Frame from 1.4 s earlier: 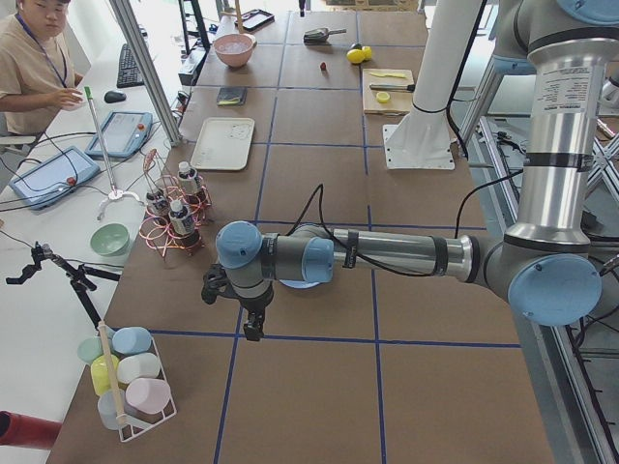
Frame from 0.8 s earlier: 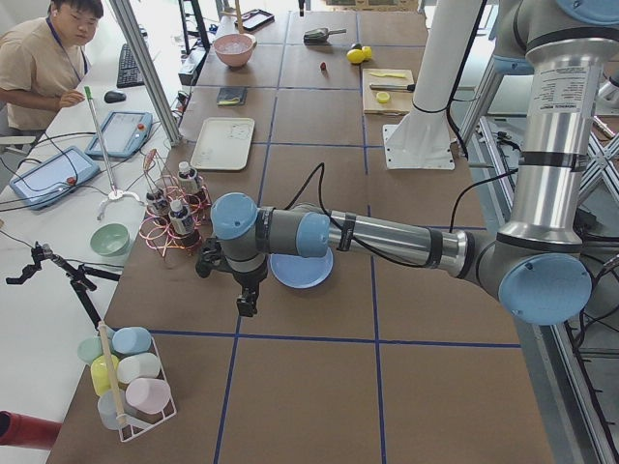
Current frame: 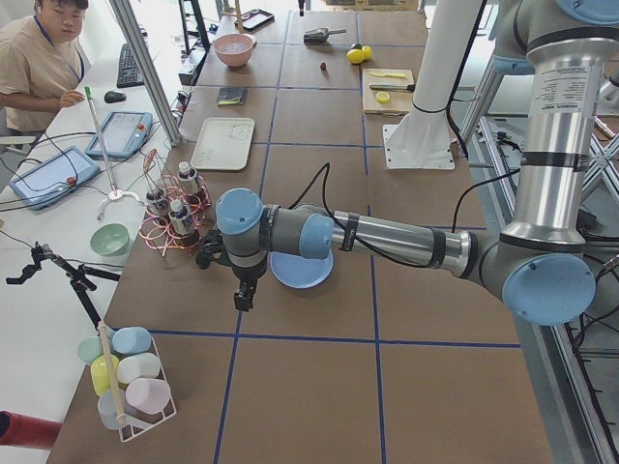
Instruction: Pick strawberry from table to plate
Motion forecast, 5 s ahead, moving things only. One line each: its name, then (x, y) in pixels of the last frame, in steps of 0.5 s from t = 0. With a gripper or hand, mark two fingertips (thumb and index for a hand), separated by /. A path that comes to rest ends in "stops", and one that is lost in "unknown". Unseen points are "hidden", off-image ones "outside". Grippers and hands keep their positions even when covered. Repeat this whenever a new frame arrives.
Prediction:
blue plate: (301, 265) (301, 262) (301, 259) (302, 256) (302, 255) (300, 221) (299, 187) (298, 153) (303, 148) (309, 144) (315, 140)
human hand on the left: (78, 93)/(84, 96) (78, 93)/(84, 96) (78, 93)/(83, 96) (77, 93)/(83, 97) (77, 93)/(83, 97) (77, 93)/(83, 97) (77, 93)/(83, 97) (77, 93)/(83, 97) (73, 81)/(79, 86) (69, 69)/(76, 75) (65, 57)/(72, 65)
robot's left gripper: (249, 305)/(261, 274) (261, 294)/(274, 266) (275, 295)/(289, 271) (277, 297)/(290, 275) (281, 294)/(292, 277) (287, 284)/(289, 281) (282, 236)/(283, 234) (292, 178)/(292, 177) (313, 152)/(313, 151) stops

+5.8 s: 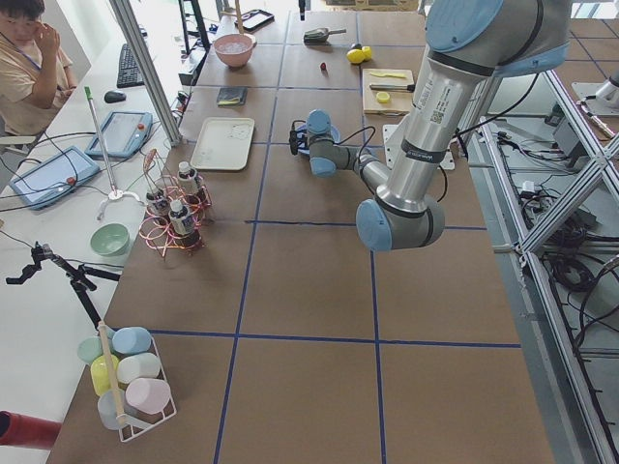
red strawberry: (323, 67) (323, 67) (323, 67) (323, 67) (323, 67) (323, 67) (323, 66) (322, 65) (318, 78) (313, 97) hidden
human hand on the left: (39, 33)/(42, 25) (57, 54)/(61, 52) (74, 76)/(80, 78) (82, 85)/(88, 90) (82, 85)/(88, 90) (82, 85)/(88, 90) (77, 89)/(83, 94) (71, 93)/(76, 98) (55, 101)/(61, 106) (35, 109)/(42, 115) (28, 106)/(35, 111)
robot's left gripper: (317, 158)/(317, 157) (318, 164)/(317, 150) (316, 156)/(315, 139) (310, 154)/(309, 137) (307, 154)/(307, 137) (307, 154)/(306, 137) (307, 155)/(307, 138) (307, 154)/(307, 137) (304, 154)/(304, 136) (290, 180)/(293, 162) (279, 207)/(287, 190)
robot's right gripper: (304, 26)/(304, 20) (304, 26)/(303, 21) (306, 36)/(306, 29) (314, 59)/(315, 50) (319, 70)/(320, 61) (321, 74)/(322, 66) (322, 75)/(323, 69) (322, 74)/(322, 71) (315, 75)/(316, 72) (308, 97)/(311, 95) (306, 124)/(309, 122)

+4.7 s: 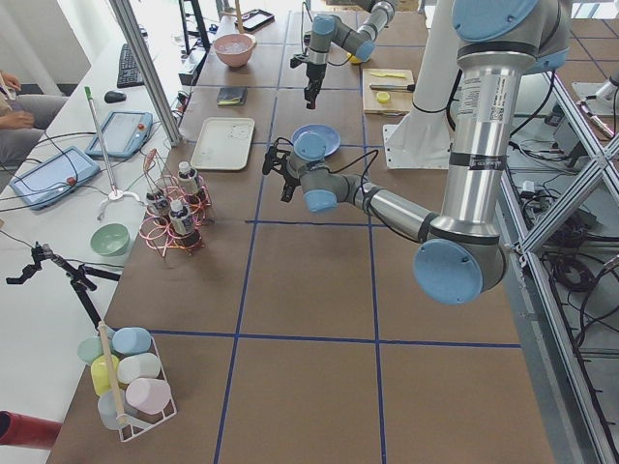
red strawberry: (310, 105) hidden hidden hidden hidden hidden hidden hidden (315, 141) stops
human hand on the left: (26, 113)/(34, 119) (30, 99)/(37, 105) (33, 85)/(40, 91) (37, 71)/(42, 77) (42, 73)/(44, 80) (46, 74)/(45, 83) outside outside outside outside outside
human hand on the right: (14, 85)/(20, 88) (26, 66)/(33, 70) (39, 47)/(45, 53) (52, 28)/(57, 35) outside outside outside outside outside outside outside
robot's left gripper: (284, 196)/(290, 178) (278, 210)/(286, 192) (278, 210)/(286, 193) (278, 210)/(286, 193) (278, 210)/(286, 193) (278, 210)/(286, 193) (278, 210)/(286, 193) (271, 219)/(281, 201) (249, 248)/(263, 231) (246, 279)/(260, 258) (269, 289)/(282, 260)
robot's right gripper: (309, 110)/(312, 108) (305, 134)/(308, 131) (309, 144)/(313, 141) (312, 147)/(316, 144) (312, 147)/(315, 144) (312, 147)/(316, 143) (310, 147)/(318, 138) (307, 122)/(316, 114) (304, 77)/(310, 68) (302, 35)/(305, 27) (305, 19)/(305, 12)

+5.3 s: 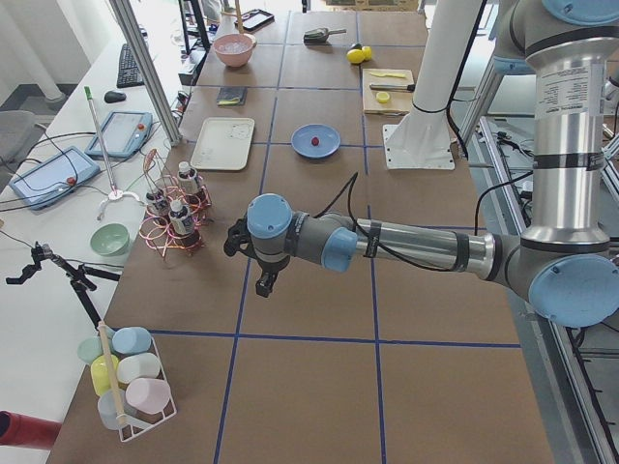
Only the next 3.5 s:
robot's left gripper: (269, 289)/(282, 260) (264, 295)/(278, 265) (262, 299)/(276, 270) (260, 300)/(275, 270) (260, 300)/(275, 271) (264, 313)/(282, 285) (272, 330)/(288, 300) (289, 335)/(298, 302)

